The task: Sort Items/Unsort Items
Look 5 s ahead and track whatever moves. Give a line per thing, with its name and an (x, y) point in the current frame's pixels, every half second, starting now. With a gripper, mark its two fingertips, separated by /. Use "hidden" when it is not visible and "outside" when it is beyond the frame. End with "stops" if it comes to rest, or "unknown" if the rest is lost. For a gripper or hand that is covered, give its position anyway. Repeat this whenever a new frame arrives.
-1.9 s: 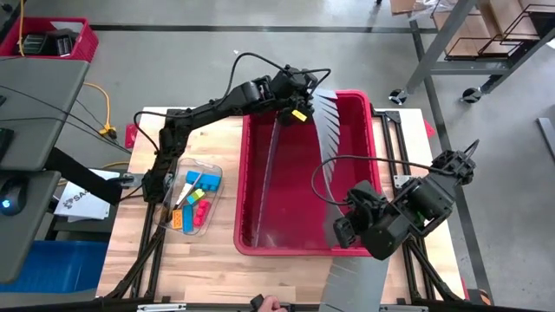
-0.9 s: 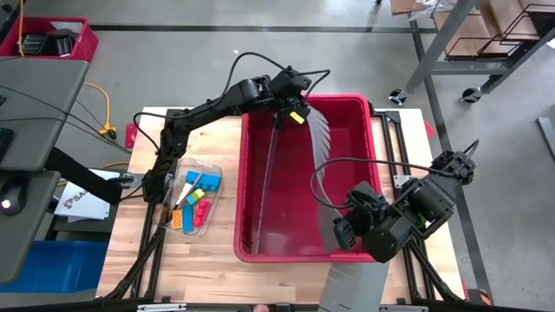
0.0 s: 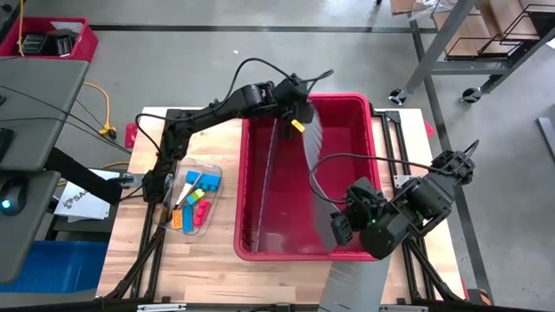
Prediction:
red plastic bin: (307, 176) (304, 169) (301, 166) (299, 163) (297, 162) (297, 162) (297, 162) (297, 162) (297, 162) (300, 168) (304, 176)
grey slotted divider: (317, 174) (311, 171) (306, 169) (300, 166) (297, 164) (297, 160) (297, 157) (300, 157) (304, 157) (304, 164) (303, 172)
grey slotted divider: (266, 179) (264, 174) (260, 170) (256, 166) (254, 165) (254, 165) (254, 165) (254, 165) (255, 165) (257, 170) (259, 177)
robot's left gripper: (310, 111)/(308, 121) (299, 109)/(297, 119) (295, 113)/(293, 124) (307, 121)/(307, 122) (308, 101)/(308, 102) (272, 120)/(272, 120) (292, 108)/(292, 108) (296, 118)/(296, 118) (305, 121)/(305, 121) (309, 129)/(309, 129) (308, 124)/(308, 124)
robot's right gripper: (330, 209)/(330, 209) (325, 201)/(325, 201) (307, 200)/(307, 200) (306, 196)/(306, 196) (311, 198)/(311, 198) (310, 198)/(310, 198) (311, 200)/(311, 200) (311, 201)/(311, 201) (310, 205)/(310, 205) (312, 223)/(312, 222) (316, 228)/(316, 228)

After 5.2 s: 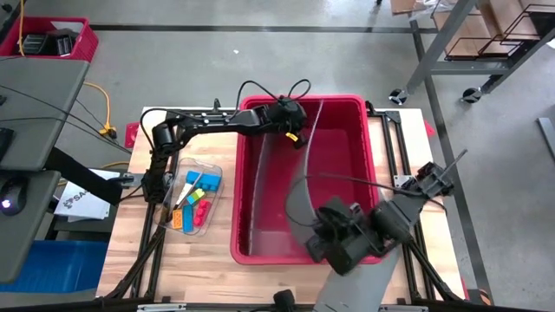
grey slotted divider: (303, 176) (306, 177) (310, 176) (312, 175) (311, 174) (311, 174) (311, 174) (313, 171) (312, 170) stops
robot's left gripper: (307, 124)/(307, 124) (307, 126)/(307, 126) (307, 128)/(307, 128) (297, 139)/(297, 139) (292, 166)/(292, 166) (238, 161)/(238, 161) (226, 194)/(226, 194) (248, 198)/(248, 198) (246, 190)/(246, 190) (233, 178)/(233, 178) (252, 191)/(252, 191)
robot's right gripper: (315, 232)/(315, 232) (318, 231)/(318, 231) (324, 233)/(324, 233) (329, 236)/(329, 236) (327, 233)/(327, 233) (327, 233)/(327, 233) (327, 233)/(327, 233) (325, 229)/(325, 229) (325, 229)/(325, 229) (324, 227)/(324, 227) (326, 223)/(326, 223)

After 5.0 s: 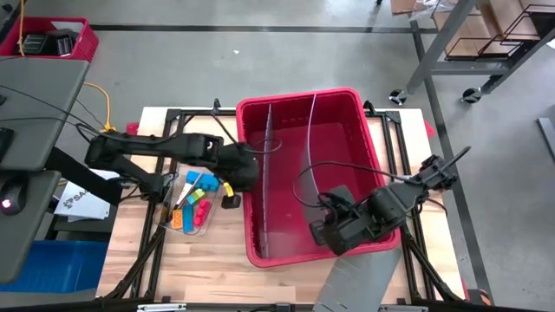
red plastic bin: (312, 177) (306, 172) (296, 167) (290, 163) (288, 162) (287, 162) (287, 162) (287, 162) (290, 163) (297, 166) (298, 167)
grey slotted divider: (308, 171) (302, 165) (297, 160) (297, 158) (299, 158) (298, 160) (296, 160) (294, 160) (295, 161) (300, 162) (303, 164)
grey slotted divider: (265, 180) (260, 176) (253, 170) (249, 163) (249, 162) (249, 162) (248, 162) (247, 162) (248, 164) (253, 168) (254, 169)
robot's left gripper: (252, 191)/(252, 191) (246, 191)/(246, 191) (243, 192)/(243, 192) (243, 189)/(243, 189) (243, 188)/(243, 188) (249, 188)/(249, 188) (253, 185)/(253, 185) (254, 185)/(254, 185) (254, 184)/(254, 184) (258, 181)/(258, 181) (257, 178)/(257, 178)
robot's right gripper: (326, 223)/(326, 223) (324, 210)/(324, 210) (319, 191)/(319, 191) (320, 196)/(320, 196) (323, 201)/(323, 201) (320, 194)/(320, 194) (314, 193)/(314, 193) (315, 195)/(315, 195) (313, 208)/(313, 208) (321, 211)/(321, 211) (323, 220)/(323, 220)

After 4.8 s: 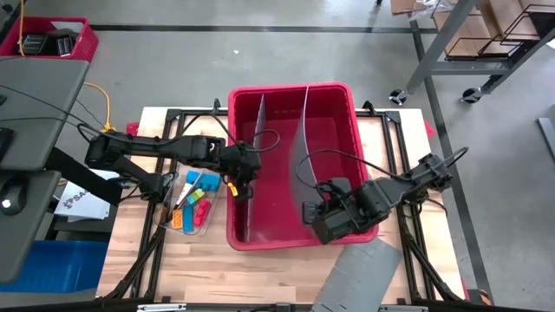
red plastic bin: (297, 166) (300, 168) (303, 172) stops
grey slotted divider: (301, 163) (307, 166) (312, 169) (316, 172) stops
robot's left gripper: (257, 178)/(257, 178) (257, 180)/(257, 180) (257, 180)/(257, 180) (257, 180)/(257, 180) (257, 180)/(257, 180) (257, 180)/(257, 180) (257, 180)/(257, 180) (262, 181)/(262, 181) (266, 176)/(266, 176) (266, 166)/(266, 166) (267, 168)/(267, 168)
robot's right gripper: (323, 216)/(323, 216) (330, 224)/(330, 224) (332, 228)/(332, 228) (332, 235)/(332, 235) (330, 236)/(330, 236) (322, 232)/(336, 232) (314, 171)/(316, 171) (322, 133)/(322, 133) (324, 135)/(324, 135) (320, 127)/(320, 127) (323, 116)/(323, 116)

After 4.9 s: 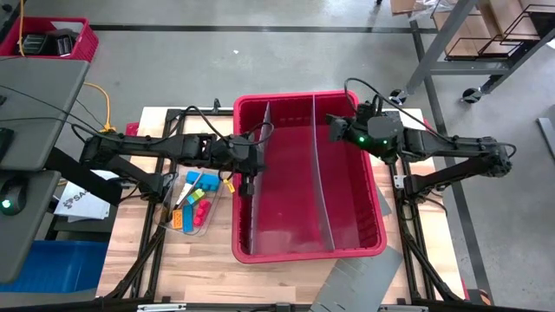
red plastic bin: (304, 176) (304, 176) (304, 176) (304, 176) (304, 176) (304, 176) (301, 177) (297, 179) (294, 180) stops
grey slotted divider: (319, 173) (319, 173) (319, 173) (319, 173) (319, 173) (319, 173) (319, 168) (318, 160) (319, 101) (319, 42) (323, 22)
grey slotted divider: (258, 177) (258, 177) (258, 177) (258, 177) (258, 177) (258, 177) (255, 182) (251, 188) (249, 191) (246, 194) (245, 195)
robot's left gripper: (269, 168)/(269, 168) (265, 147)/(265, 147) (265, 115)/(268, 119) (243, 103)/(250, 112) (239, 105)/(246, 115) (242, 107)/(248, 116) (242, 110)/(249, 118) (241, 110)/(248, 118) (224, 65)/(227, 77) (188, 76)/(179, 89) (226, 98)/(221, 111)
robot's right gripper: (323, 116)/(323, 116) (314, 137)/(322, 135) (317, 136)/(327, 130) (310, 139)/(322, 134) (303, 147)/(315, 143) (306, 142)/(319, 139) (306, 153)/(316, 149) (309, 136)/(309, 136) (321, 69)/(321, 69) (342, 18)/(342, 18) outside

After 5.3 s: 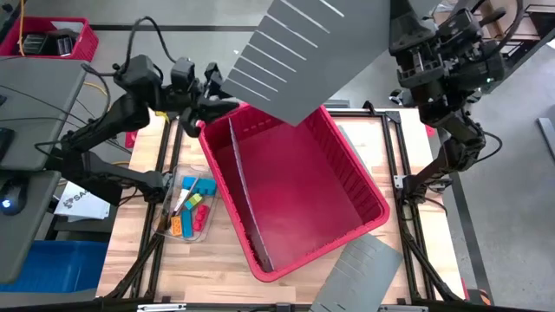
grey slotted divider: (325, 16) (321, 14) (296, 23) (267, 57) (259, 97) (252, 128) (249, 128) (246, 127) (245, 126) (260, 122) (295, 120)
robot's left gripper: (244, 91)/(239, 104) (264, 80)/(259, 90) (207, 60)/(207, 61) (181, 111)/(181, 111) (163, 148)/(163, 148) (153, 147)/(153, 147) (140, 149)/(140, 149) (131, 148)/(131, 148) (132, 147)/(132, 147) (142, 142)/(142, 142) (190, 126)/(190, 127)
robot's right gripper: outside outside (340, 28)/(341, 20) (350, 68)/(354, 59) (382, 96)/(381, 89) (375, 110)/(375, 103) (370, 114)/(371, 107) (372, 112)/(370, 104) (379, 106)/(377, 99) (367, 114)/(365, 106) (359, 147)/(359, 146)

